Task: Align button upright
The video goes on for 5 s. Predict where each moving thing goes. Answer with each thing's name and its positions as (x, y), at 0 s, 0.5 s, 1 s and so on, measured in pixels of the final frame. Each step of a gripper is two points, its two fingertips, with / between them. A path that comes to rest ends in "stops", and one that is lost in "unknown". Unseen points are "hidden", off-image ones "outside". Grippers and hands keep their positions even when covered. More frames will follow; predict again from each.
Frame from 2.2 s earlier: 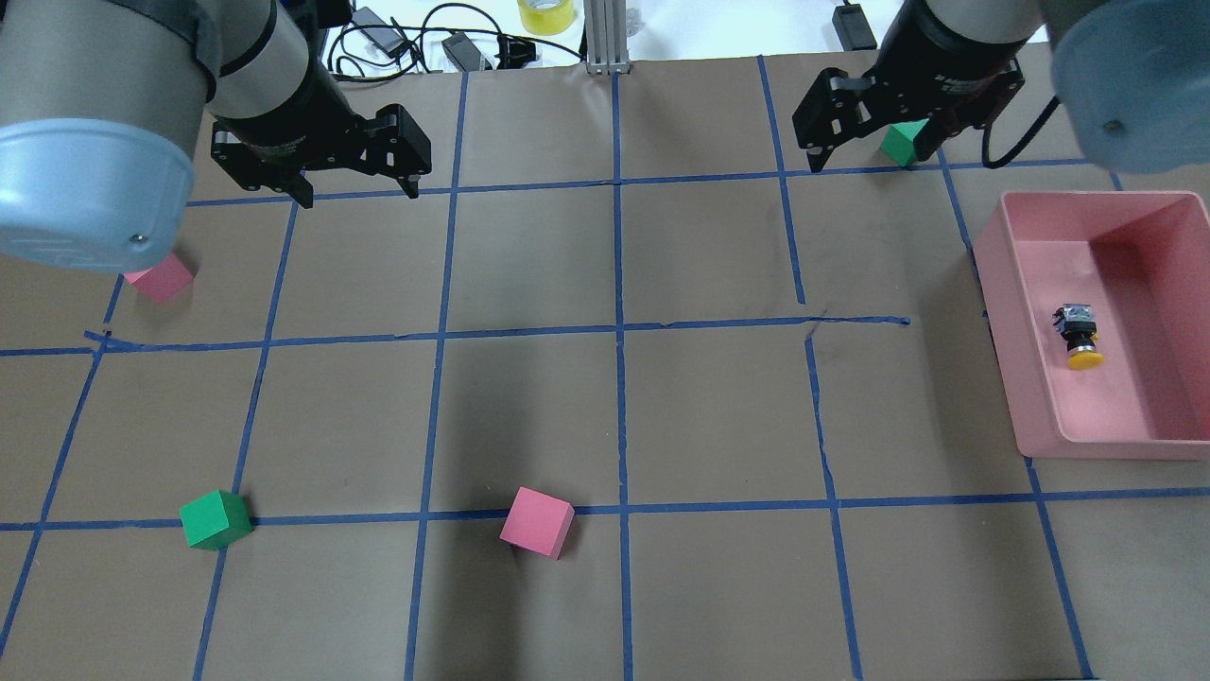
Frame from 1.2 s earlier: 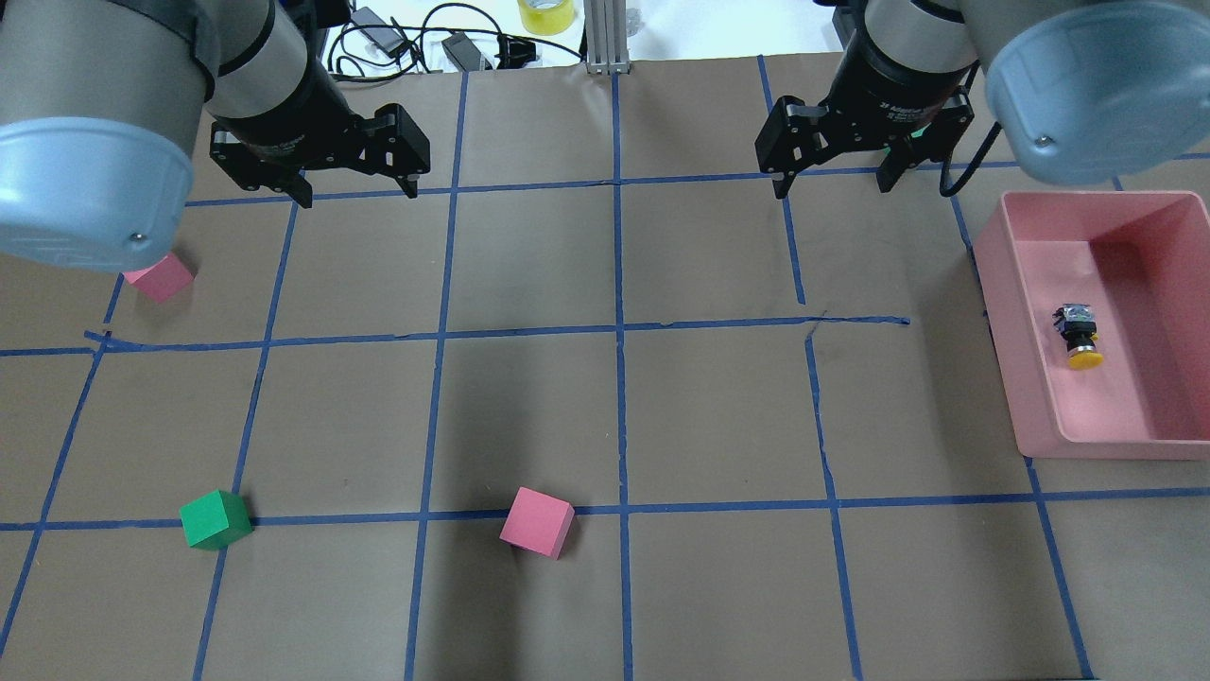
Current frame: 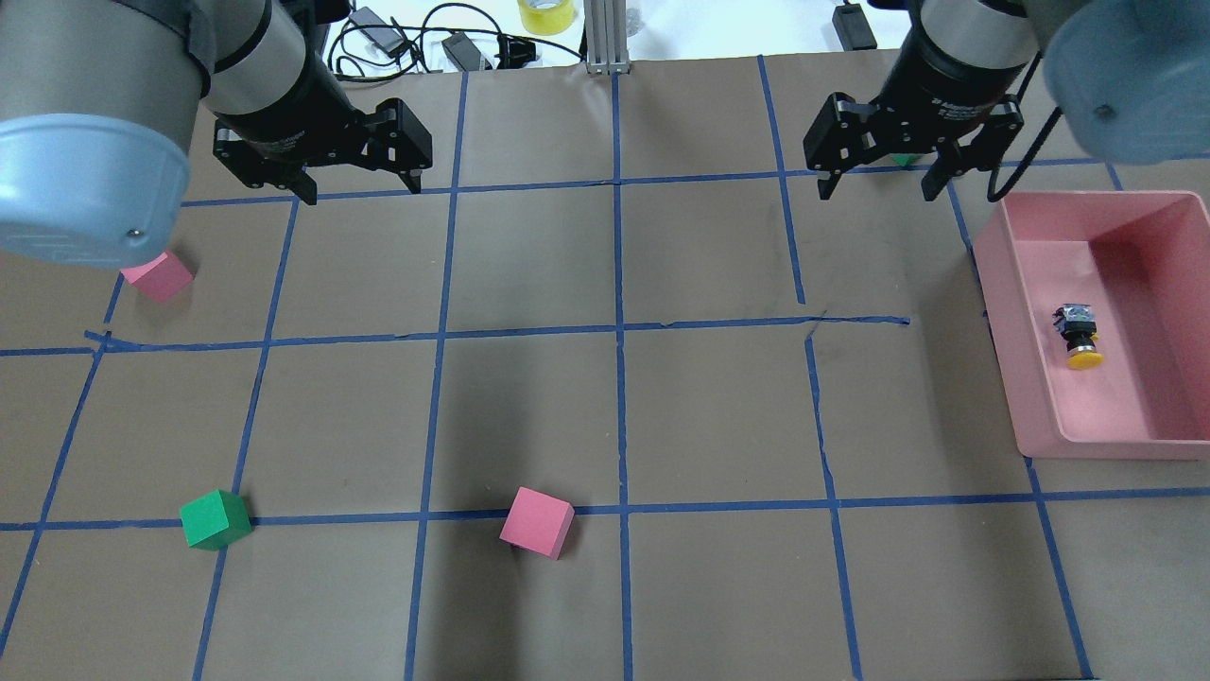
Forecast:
robot's right gripper: (826, 190)/(922, 192) (944, 187)/(1039, 197) (1037, 197)/(1131, 193) (1052, 216)/(1141, 213) (1045, 234)/(1131, 231) (1065, 245)/(1148, 243) (1066, 263)/(1145, 262) (1065, 297)/(1141, 301) (1060, 319)/(1133, 324) (1050, 336)/(1121, 342) (1061, 342)/(1101, 345)

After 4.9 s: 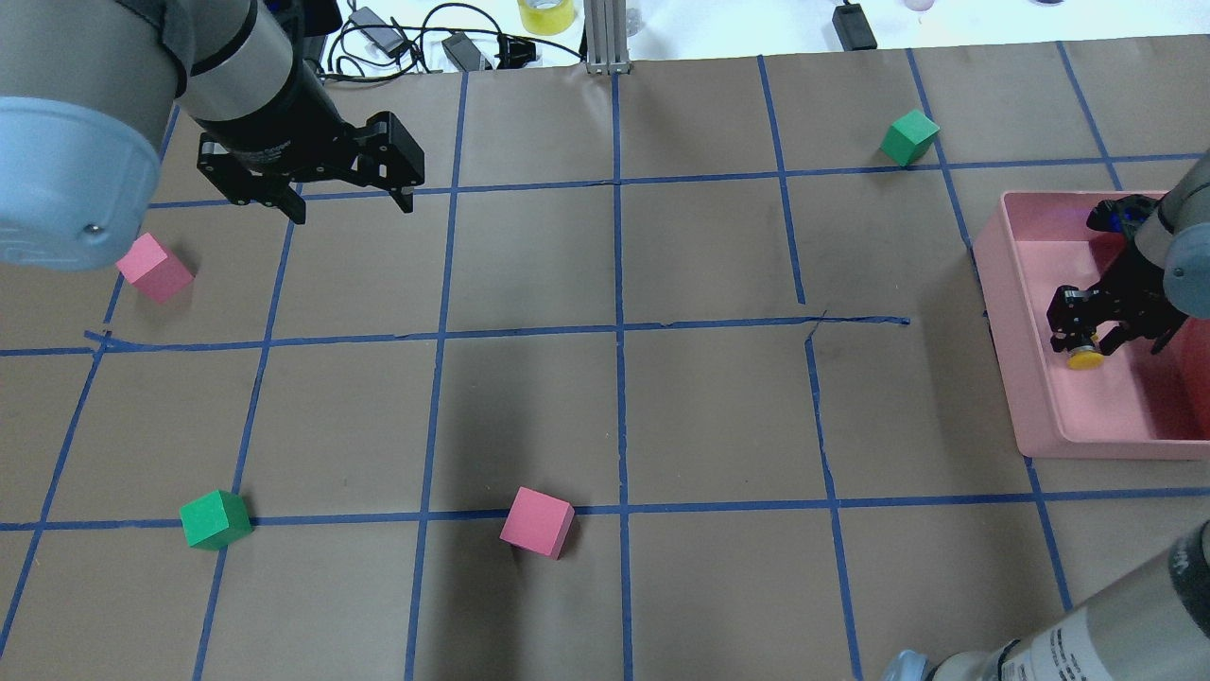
black push button with yellow cap: (1078, 335) (1107, 308) (1136, 273) (1050, 233) (904, 211) (789, 209) (685, 217) (619, 253) (603, 262) stops
robot's right gripper: (1057, 343)/(1104, 347) (1084, 318)/(1115, 321) (1125, 285)/(1157, 287) (1056, 232)/(1088, 232) (864, 217)/(893, 216) (729, 214)/(755, 214) (644, 233)/(669, 234) (602, 261)/(626, 262) (590, 268)/(620, 268) (582, 254)/(647, 254) (695, 202)/(768, 207)

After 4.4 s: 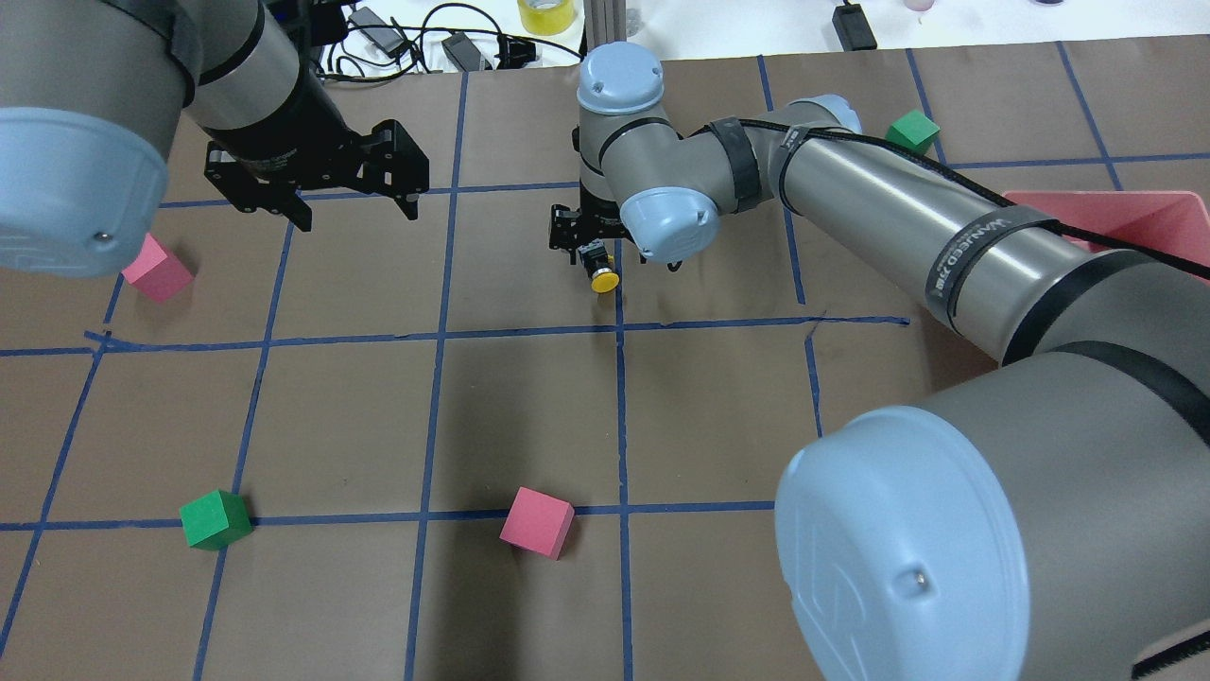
robot's left gripper: (312, 223)/(409, 211) (312, 223)/(409, 211) (302, 199)/(401, 186) (323, 212)/(418, 200) (395, 235)/(483, 226) (463, 250)/(543, 238) (500, 269)/(571, 249) (553, 265)/(617, 246) (574, 258)/(633, 241) (562, 278)/(616, 265) (575, 269)/(611, 260)
robot's right gripper: (577, 257)/(640, 256) (661, 214)/(731, 217) (810, 176)/(896, 191) (843, 190)/(938, 208) (839, 161)/(936, 179) (838, 175)/(939, 183) (840, 181)/(944, 183) (831, 182)/(935, 183) (826, 189)/(929, 188) stops

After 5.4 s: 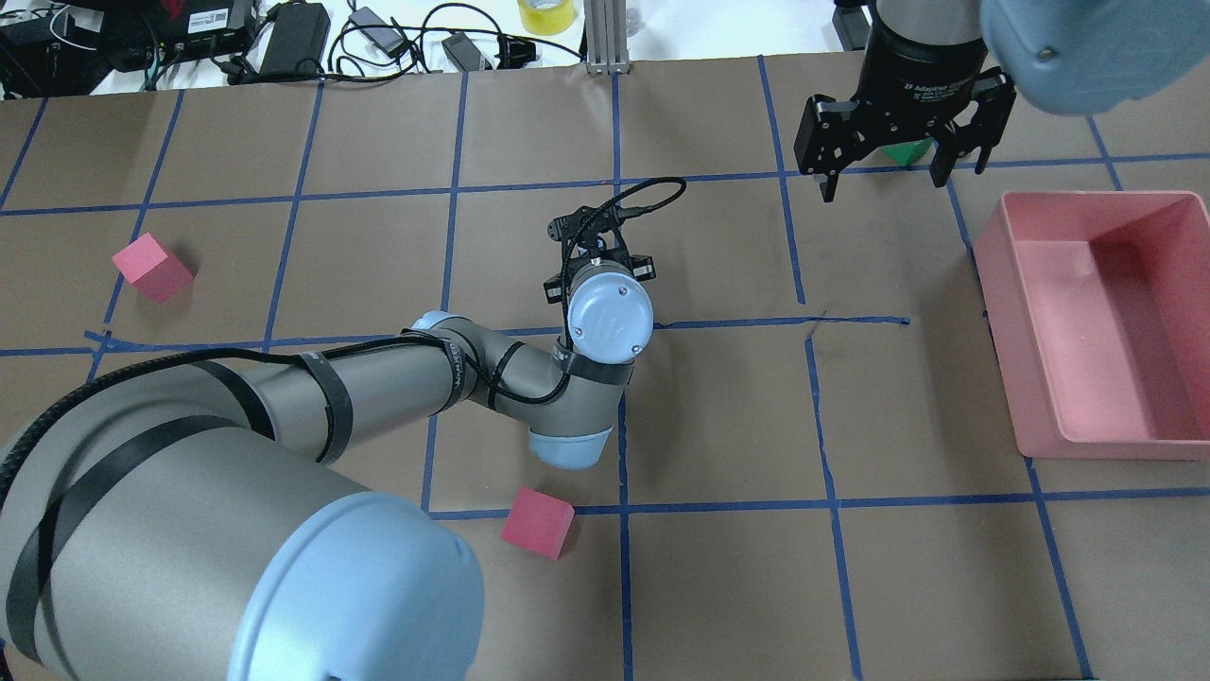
black push button with yellow cap: hidden hidden hidden hidden hidden hidden hidden (608, 285) (604, 295) (617, 299) (621, 315)
robot's left gripper: (579, 269)/(610, 262) (594, 261)/(607, 258) (590, 257)/(612, 252) (576, 279)/(615, 266) (576, 286)/(610, 275) (583, 277)/(611, 269) (602, 270)/(631, 263) (603, 300)/(631, 286) (599, 313)/(621, 290) (619, 312)/(637, 287) (619, 332)/(638, 307)
robot's right gripper: (833, 193)/(935, 179) (836, 193)/(938, 179) (838, 192)/(940, 177) (845, 190)/(948, 174) (840, 183)/(942, 168) (824, 195)/(924, 184) (818, 203)/(917, 194) stops

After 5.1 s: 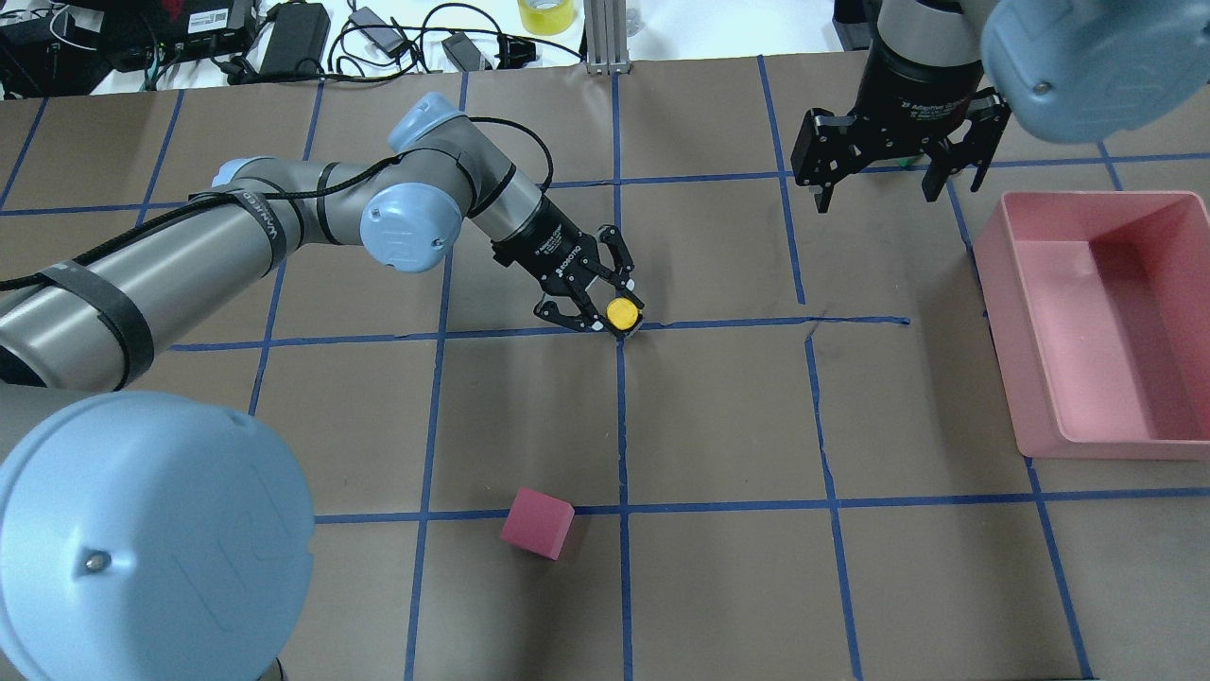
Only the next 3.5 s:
robot's left gripper: (618, 333)/(637, 308) (611, 329)/(629, 303) (607, 328)/(623, 303) (584, 316)/(614, 269) (521, 271)/(569, 215) (383, 240)/(467, 212) (334, 206)/(428, 212) (325, 200)/(419, 214)

